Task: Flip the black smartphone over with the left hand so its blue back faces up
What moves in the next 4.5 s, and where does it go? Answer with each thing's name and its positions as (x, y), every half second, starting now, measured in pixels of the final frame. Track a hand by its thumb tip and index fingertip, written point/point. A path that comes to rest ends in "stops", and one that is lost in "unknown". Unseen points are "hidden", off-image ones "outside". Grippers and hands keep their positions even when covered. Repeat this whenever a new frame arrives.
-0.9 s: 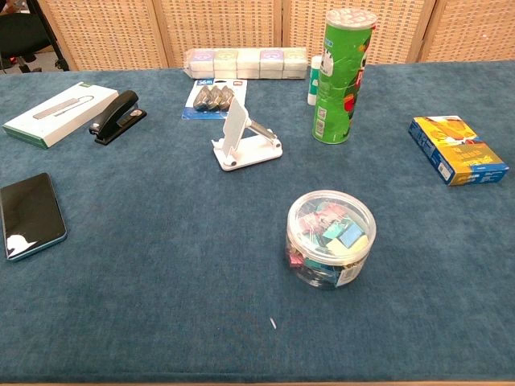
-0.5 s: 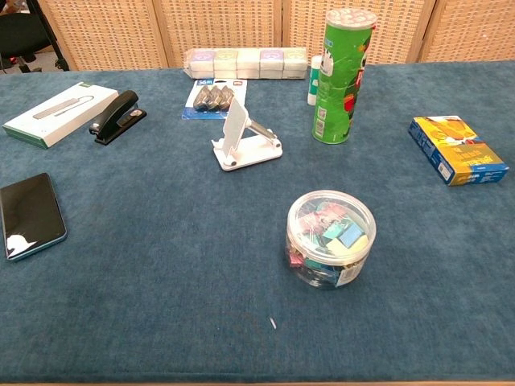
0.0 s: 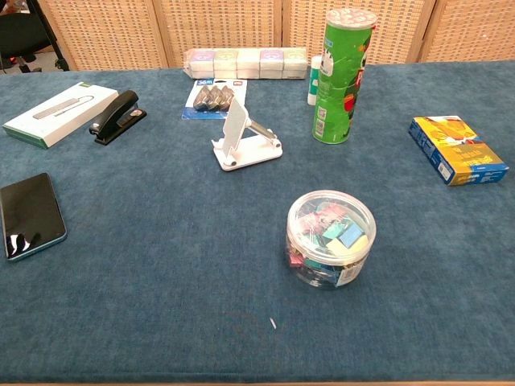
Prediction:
black smartphone with blue back: (30, 216) (30, 216) (30, 216) (30, 216) (30, 216) (35, 213) (42, 202) (57, 186) (104, 187) (104, 187)
left robot hand: outside (0, 225)/(6, 182) (0, 228)/(19, 188) (0, 228)/(27, 187) (1, 225)/(36, 183) (7, 223)/(43, 186) (15, 200)/(53, 181) (37, 164)/(74, 150) (73, 133)/(105, 95) (61, 130)/(78, 53)

